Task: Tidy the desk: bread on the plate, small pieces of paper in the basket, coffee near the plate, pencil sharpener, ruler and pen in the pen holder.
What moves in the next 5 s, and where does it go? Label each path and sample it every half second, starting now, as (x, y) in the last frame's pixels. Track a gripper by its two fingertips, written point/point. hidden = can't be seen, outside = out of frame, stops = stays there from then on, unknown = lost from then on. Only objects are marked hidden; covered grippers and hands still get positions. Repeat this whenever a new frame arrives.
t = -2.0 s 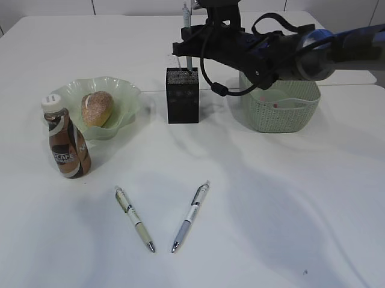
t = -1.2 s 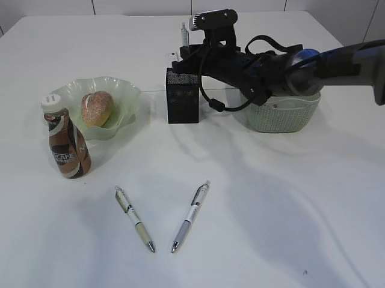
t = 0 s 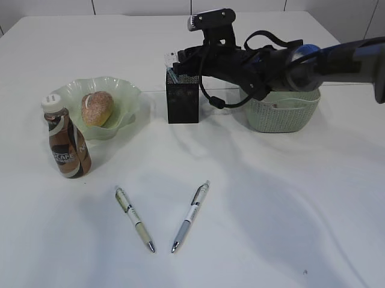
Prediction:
robot's right gripper: (184, 57)/(199, 53) (203, 37)/(220, 34) (232, 23)/(252, 20) (248, 72)/(270, 70) (245, 63)/(269, 63) (218, 91)/(244, 91) (210, 129)/(237, 135) (205, 159)/(230, 167) (188, 173)/(220, 186) (186, 171)/(216, 184) (180, 183)/(210, 194)

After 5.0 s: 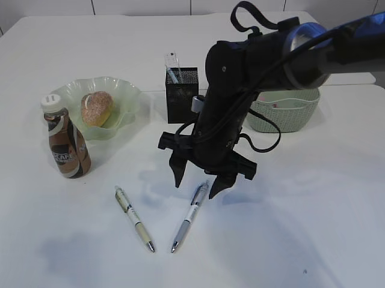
white pen with grey grip: (191, 217) (191, 217) (191, 217) (191, 217) (191, 217) (191, 217) (193, 217) (198, 219) (199, 207) (198, 179) (193, 130)
robot's right gripper: (180, 184)/(209, 194) (184, 197)/(213, 206) (185, 203)/(214, 212) (185, 205)/(214, 214) (185, 206)/(214, 214) (185, 206)/(214, 214) (190, 209)/(210, 215) (198, 210)/(207, 213) (197, 203)/(205, 205) (199, 175)/(206, 174) (192, 122)/(199, 120)

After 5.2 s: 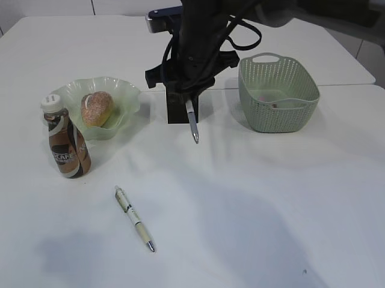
white pen with grey grip: (189, 108) (180, 43) (183, 37) (187, 30) (180, 38) (174, 34) (184, 45) (187, 59) (187, 71) (184, 86) (185, 86)
robot's right gripper: (185, 99)/(192, 97) (175, 31)/(182, 29) (170, 28)/(177, 25) (183, 13)/(190, 11) (181, 29)/(187, 27) (175, 27)/(181, 25) (183, 36)/(189, 34) (188, 52)/(193, 51) (188, 55)/(195, 53) (188, 63)/(201, 59) (207, 50)/(221, 46)

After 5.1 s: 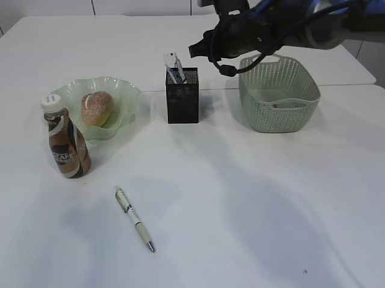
robot's right gripper: (208, 51)/(223, 47) (206, 69)/(222, 63) (203, 116)/(216, 113) (160, 148)/(176, 142) (138, 171)/(160, 164) (112, 182)/(134, 176) (115, 200)/(136, 193) (108, 216)/(130, 208) (114, 214)/(134, 206) (116, 212)/(137, 203) (115, 210)/(135, 201)

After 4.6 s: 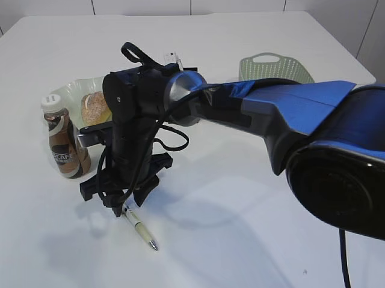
white pen with pale green grip: (134, 219) (134, 219) (134, 219) (136, 218) (137, 218) (137, 204) (135, 178) (135, 128) (135, 69) (125, 31) (133, 31)
robot's right gripper: (116, 211)/(136, 202) (114, 210)/(134, 201) (113, 208)/(133, 199) (114, 210)/(134, 201) (121, 212)/(135, 205) (136, 205)/(142, 201) (127, 180)/(132, 177) (126, 135)/(132, 131) (127, 43)/(134, 40) outside (113, 3)/outside

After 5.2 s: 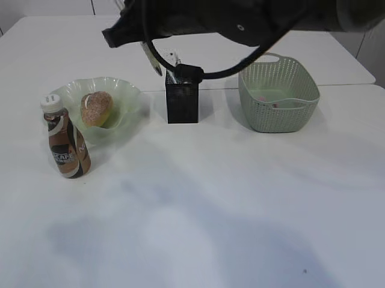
white pen with pale green grip: (144, 39) (173, 15) (170, 32) (173, 36) (179, 37) (184, 48) (189, 55) (192, 56) (191, 58) (189, 71) (188, 86)
robot's right gripper: (128, 16)/(135, 12) outside (167, 12)/(172, 10) (171, 16)/(176, 14) (180, 24)/(184, 23) (182, 42)/(186, 40) (192, 47)/(197, 46) (193, 48)/(198, 47) (191, 51)/(196, 50) (187, 56)/(195, 54) (188, 58)/(200, 55)

